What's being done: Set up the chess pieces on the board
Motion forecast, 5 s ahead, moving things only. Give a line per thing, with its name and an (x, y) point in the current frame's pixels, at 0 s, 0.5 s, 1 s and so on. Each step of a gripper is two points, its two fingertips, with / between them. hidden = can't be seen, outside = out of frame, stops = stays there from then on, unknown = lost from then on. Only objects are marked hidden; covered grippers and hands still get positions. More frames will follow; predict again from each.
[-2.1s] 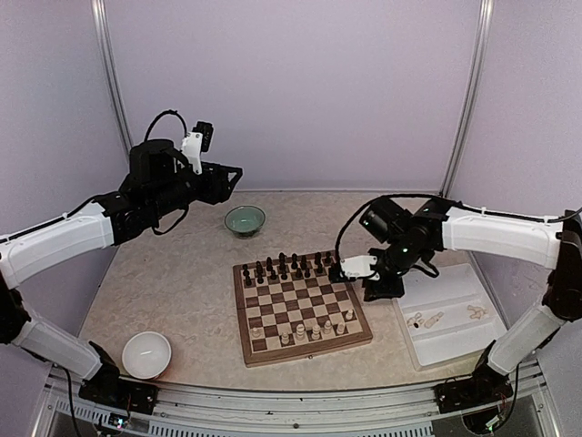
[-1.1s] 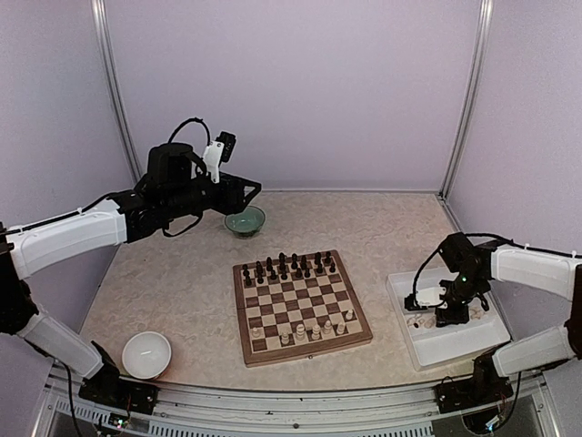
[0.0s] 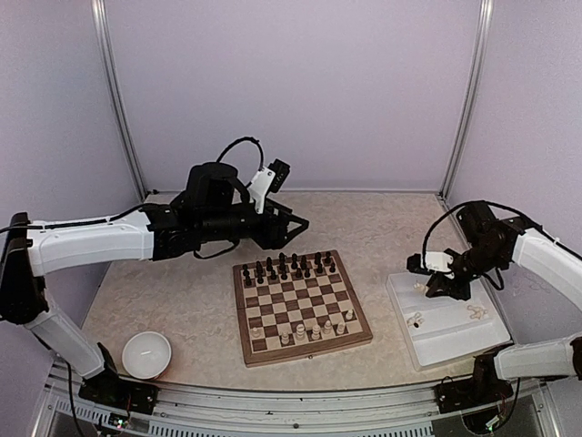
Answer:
white chess knight: (423, 289) (398, 275) (386, 271) (384, 274) (364, 274) (316, 269) hidden (268, 328) (273, 340) stops
robot's left gripper: (290, 213)/(307, 224) (355, 251)/(367, 260) (374, 257)/(382, 263) (380, 264)/(381, 264) (361, 263)/(362, 264) (315, 242)/(316, 243) (264, 290)/(266, 291) (270, 325)/(271, 326) (274, 335)/(276, 337) (273, 335)/(276, 338) (269, 332)/(277, 339)
robot's right gripper: (428, 294)/(428, 289) (395, 276)/(394, 271) (389, 277)/(388, 273) (387, 278)/(387, 274) (383, 284)/(383, 279) (387, 293)/(387, 289) (389, 280)/(390, 276) stops

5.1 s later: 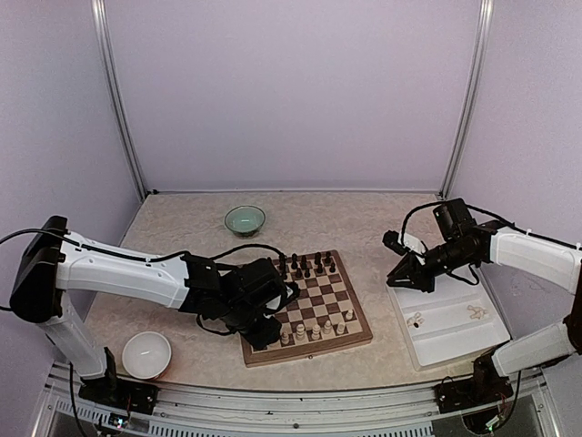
white chess pawn: hidden (379, 210) (381, 198) (383, 191) (384, 191) (381, 191) (369, 193) (298, 225) hidden hidden (267, 330)
robot's left gripper: (269, 332)/(277, 339) (298, 248)/(313, 259) (347, 196)/(367, 208) (366, 187)/(389, 199) (368, 189)/(390, 201) (376, 190)/(385, 194) (365, 199)/(368, 201) (292, 230)/(294, 231) (255, 309)/(257, 310) (256, 325)/(259, 326) (265, 329)/(267, 330)
robot's right gripper: (389, 282)/(390, 278) (380, 220)/(380, 218) (381, 187)/(379, 188) (382, 183)/(380, 185) (382, 184)/(380, 185) (381, 183)/(379, 185) (395, 180)/(391, 184) (399, 218)/(401, 206) (401, 226)/(402, 211) (402, 229)/(403, 213) (402, 232)/(402, 215)

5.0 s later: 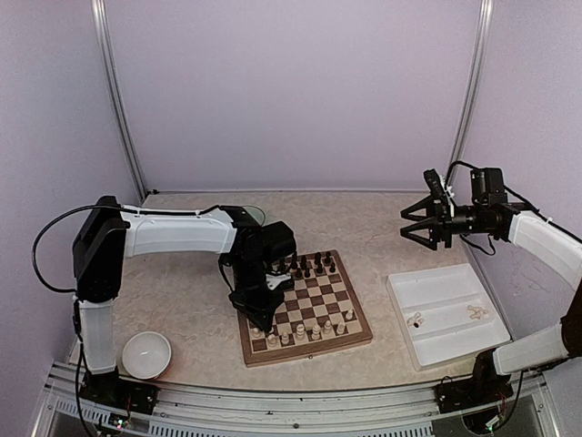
white chess pawn: (414, 319) (414, 319) (414, 319) (414, 319) (414, 319) (414, 319) (414, 319) (414, 306) (415, 292) (414, 281) (408, 281)
robot's left gripper: (265, 329)/(267, 330) (264, 329)/(269, 331) (265, 328)/(271, 330) (274, 284)/(285, 289) (240, 181)/(269, 186) (250, 187)/(272, 188) (283, 202)/(306, 206) (305, 207)/(327, 213) (341, 243)/(359, 250) (386, 268)/(400, 274) (399, 275)/(409, 278)
robot's right gripper: (402, 232)/(402, 215) (402, 232)/(402, 215) (402, 232)/(402, 215) (409, 209)/(417, 191) (427, 281)/(429, 264) (427, 315)/(425, 303) (420, 322)/(417, 311) (417, 321)/(415, 315) (423, 315)/(423, 312) (417, 282)/(417, 278) (408, 290)/(407, 286)

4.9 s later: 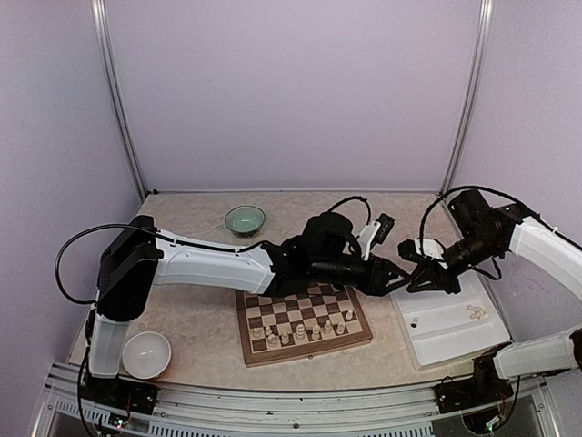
white chess pawn: (408, 281) (406, 280) hidden hidden hidden hidden (268, 314) hidden hidden hidden hidden
robot's left gripper: (398, 275)/(409, 280) (400, 275)/(404, 276) (355, 280)/(359, 282) (298, 302)/(302, 306) (287, 307)/(292, 313) (280, 312)/(287, 319) (254, 297)/(268, 305) (260, 306)/(272, 314) (263, 313)/(271, 319) (262, 315)/(265, 317) (260, 295)/(263, 297)
robot's right gripper: (408, 289)/(408, 285) (408, 291)/(408, 287) (406, 308)/(406, 304) (403, 290)/(404, 286) (403, 290)/(404, 287) (403, 290)/(404, 287) (403, 291)/(404, 288) (404, 291)/(404, 288) (404, 291)/(404, 288) (404, 292)/(404, 288) (412, 301)/(412, 298)

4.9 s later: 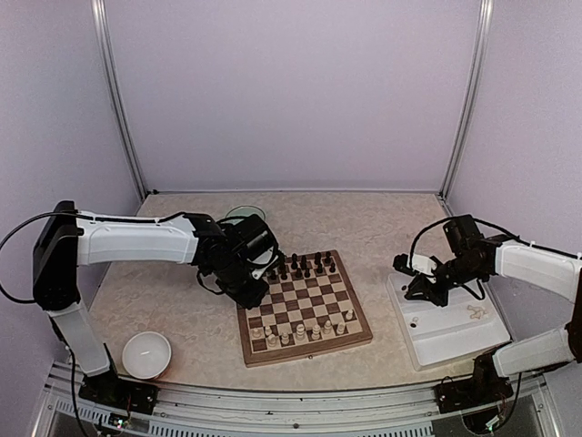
white chess pawn: hidden (304, 284) (319, 291) hidden hidden (332, 276) (335, 265) hidden hidden (328, 245) hidden
robot's left gripper: (255, 302)/(258, 304) (286, 278)/(288, 280) (315, 297)/(317, 298) (327, 300)/(329, 301) (327, 300)/(329, 300) (317, 293)/(322, 295) (317, 248)/(329, 260) (322, 247)/(334, 259) (331, 253)/(338, 261) (331, 255)/(334, 258) (303, 257)/(306, 259)
robot's right gripper: (407, 296)/(408, 292) (424, 321)/(424, 309) (378, 288)/(373, 268) (343, 311)/(334, 290) (333, 305)/(326, 288) (331, 292)/(329, 286) (336, 268)/(335, 263) (336, 269)/(334, 264) (335, 268)/(333, 264) (337, 269)/(333, 257) (385, 297)/(386, 274)

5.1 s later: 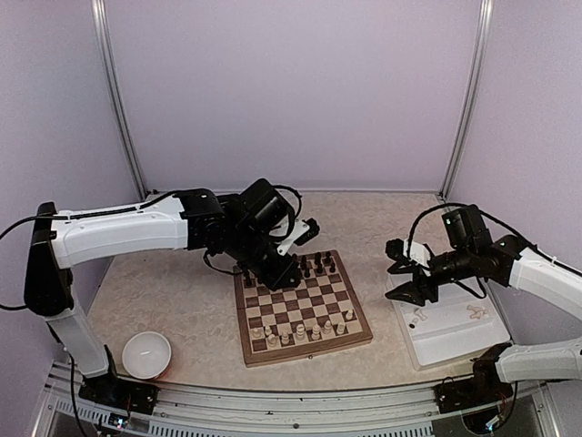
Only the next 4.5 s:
robot's left gripper: (294, 281)/(297, 283) (286, 307)/(288, 310) (283, 317)/(286, 319) (285, 323)/(288, 325) (285, 326)/(287, 328) (282, 325)/(288, 331) (285, 286)/(295, 295) (319, 233)/(332, 243) (320, 236)/(334, 246) (327, 238)/(340, 246)
robot's right gripper: (387, 295)/(390, 271) (385, 291)/(389, 267) (386, 291)/(389, 267) (386, 291)/(389, 267) (386, 291)/(389, 267) (386, 291)/(389, 267) (412, 283)/(416, 264) (430, 323)/(433, 308) (424, 325)/(429, 313) (425, 315)/(426, 312)

